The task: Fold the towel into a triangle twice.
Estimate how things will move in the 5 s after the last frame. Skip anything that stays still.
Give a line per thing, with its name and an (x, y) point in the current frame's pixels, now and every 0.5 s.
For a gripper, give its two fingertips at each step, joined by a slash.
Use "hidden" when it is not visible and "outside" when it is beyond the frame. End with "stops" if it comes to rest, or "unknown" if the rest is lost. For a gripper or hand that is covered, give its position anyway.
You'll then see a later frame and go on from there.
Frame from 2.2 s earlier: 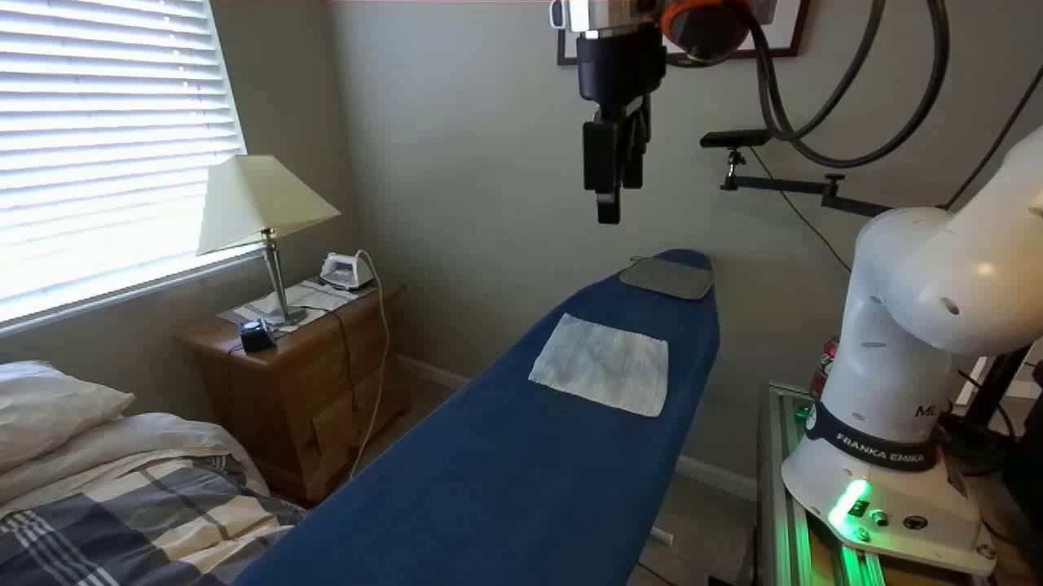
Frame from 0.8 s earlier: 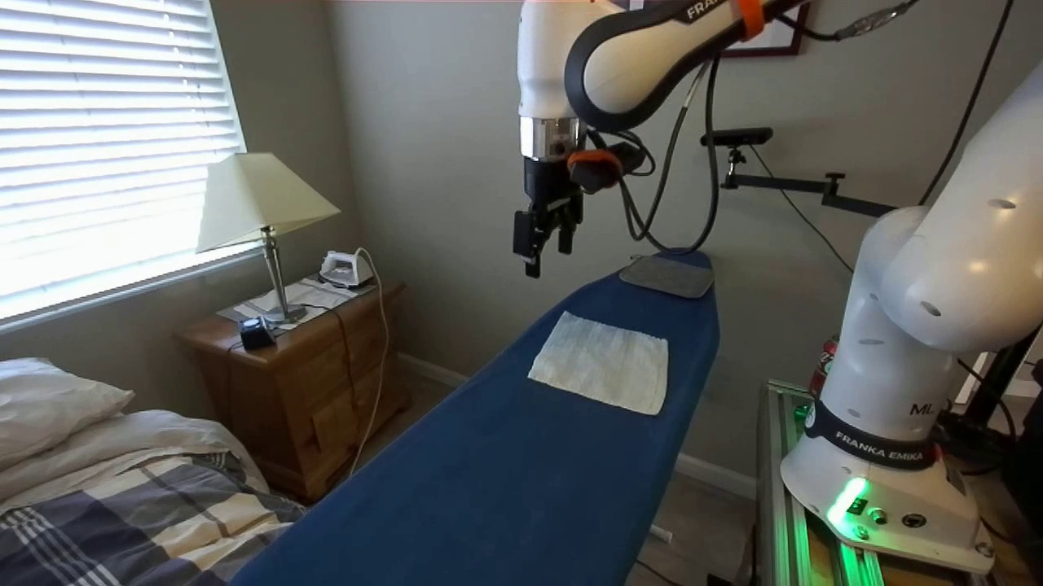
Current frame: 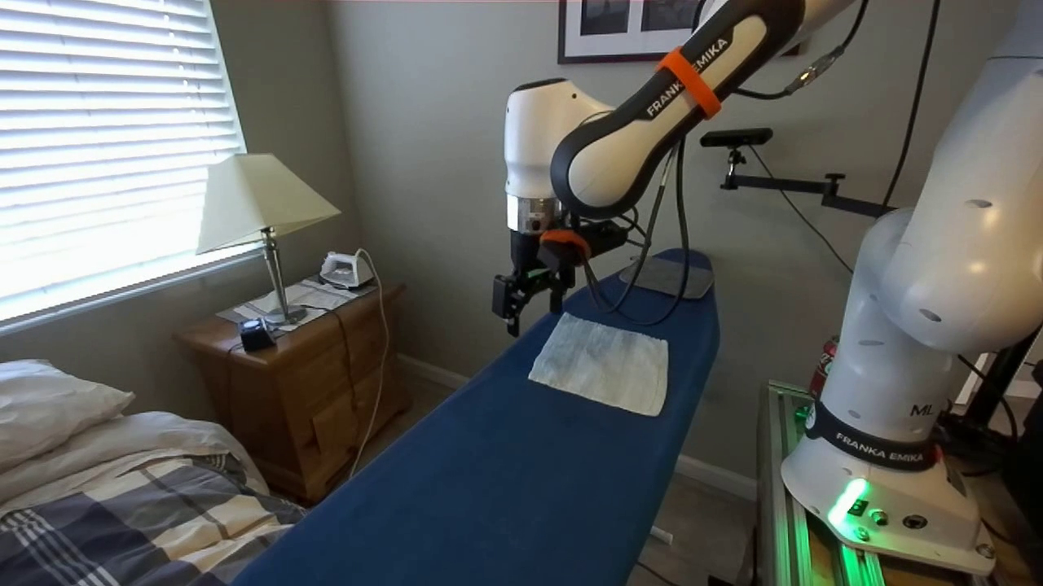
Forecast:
gripper: (554, 314)/(516, 334) (551, 328)/(512, 346) (549, 349)/(510, 366) (547, 361)/(515, 375) (546, 372)/(519, 383) (536, 378)/(530, 380) (537, 374)/(535, 375) (556, 358)/(554, 359) (588, 348)/(586, 349) (602, 334)/(600, 335) (616, 332)/(614, 333)

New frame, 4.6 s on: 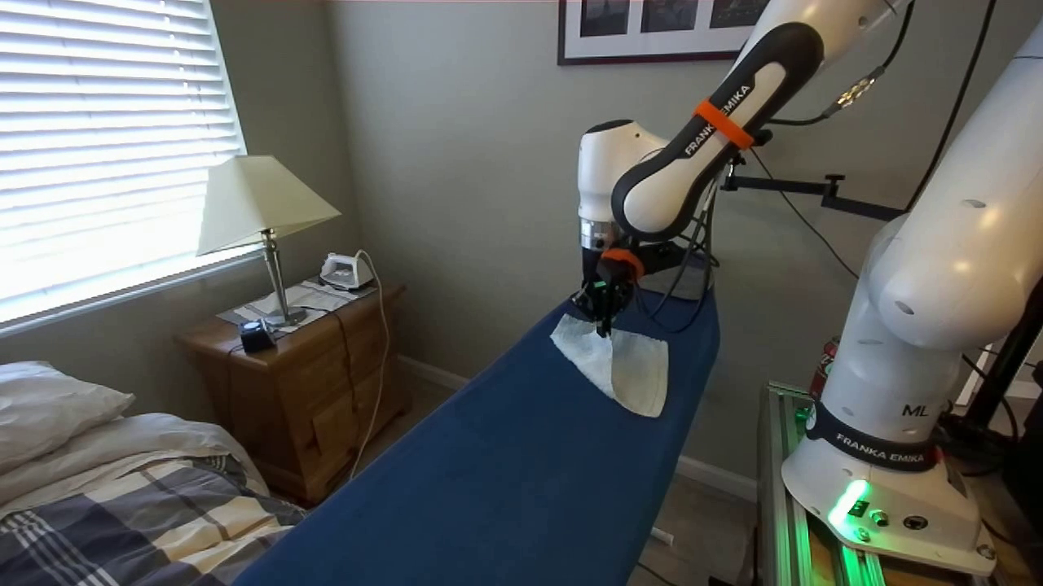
gripper: (604, 332)/(602, 333) (620, 332)/(617, 333) (629, 327)/(627, 328) (639, 326)/(637, 327) (646, 322)/(645, 323) (650, 320)/(649, 321) (652, 321)/(650, 322) (655, 321)/(653, 321) (662, 317)/(651, 323) (666, 306)/(636, 321) (645, 293)/(610, 307)

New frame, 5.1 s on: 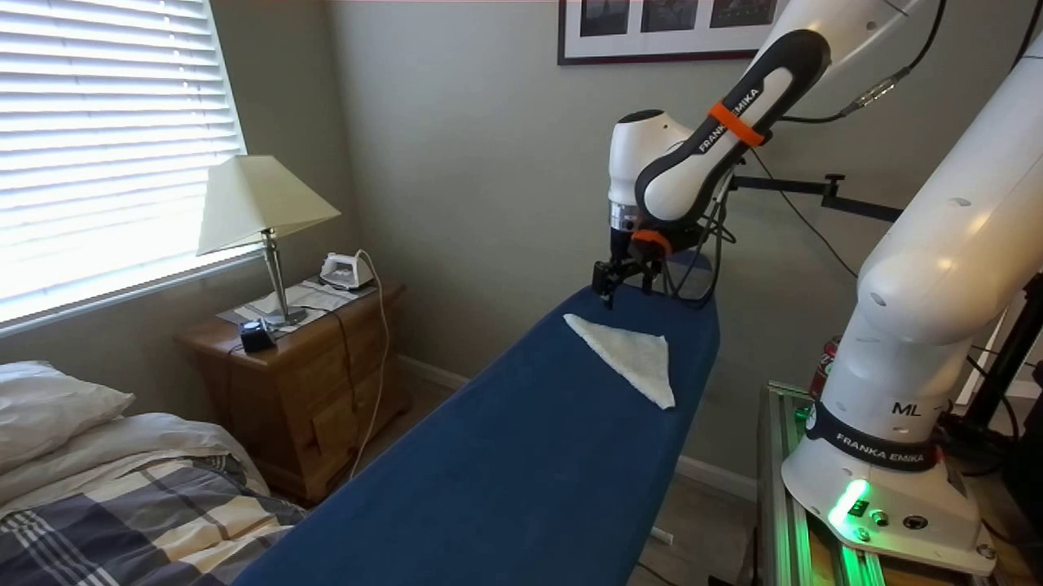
gripper: (645, 293)/(609, 306) (644, 293)/(609, 306) (623, 288)/(591, 301) (599, 298)/(568, 310) (584, 305)/(557, 316) (570, 314)/(559, 319) (564, 317)/(563, 318) (562, 302)/(560, 302) (561, 296)/(560, 297) (570, 295)/(555, 301) (576, 292)/(546, 304)

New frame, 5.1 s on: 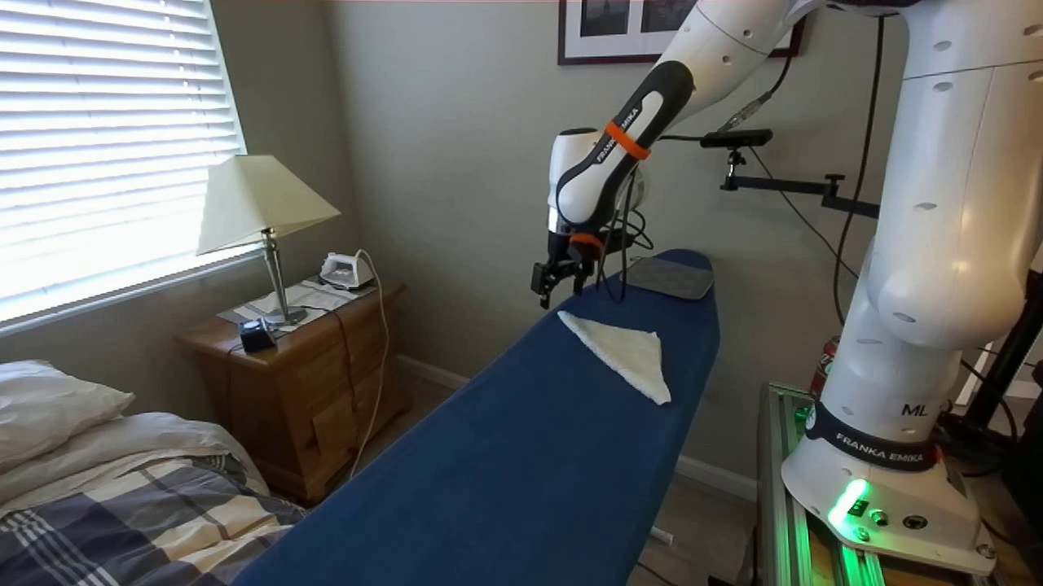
gripper: (577, 294)/(546, 306) (574, 306)/(549, 316) (565, 314)/(555, 318) (561, 316)/(560, 316) (561, 314)/(560, 315) (574, 315)/(573, 316) (591, 312)/(590, 312) (609, 322)/(608, 323) (621, 334)/(619, 335) (632, 340)/(631, 341) (636, 346)/(635, 347)

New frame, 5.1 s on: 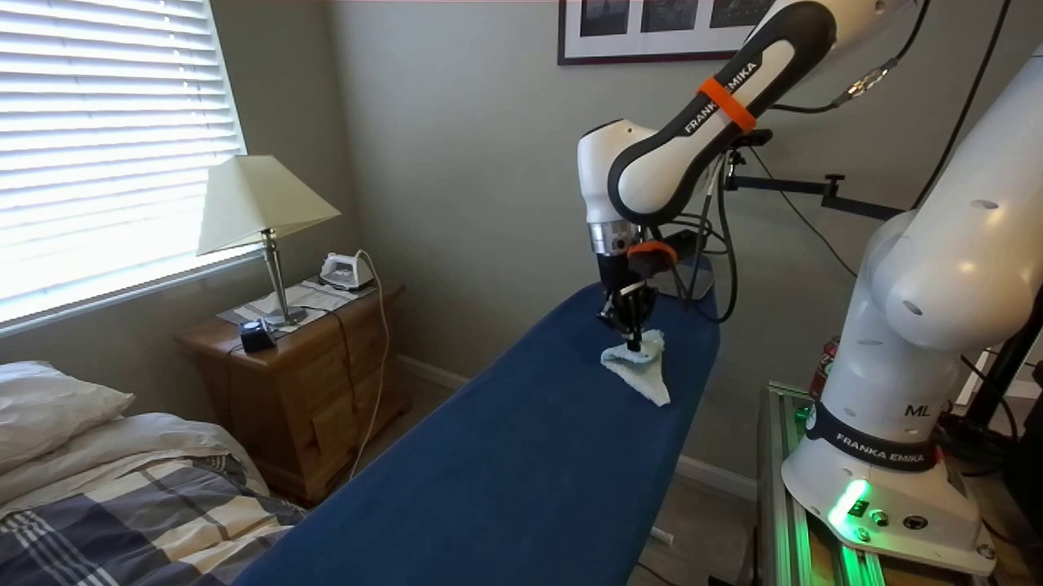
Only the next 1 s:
gripper: (636, 347)/(635, 348) (643, 346)/(633, 353) (646, 327)/(618, 344)

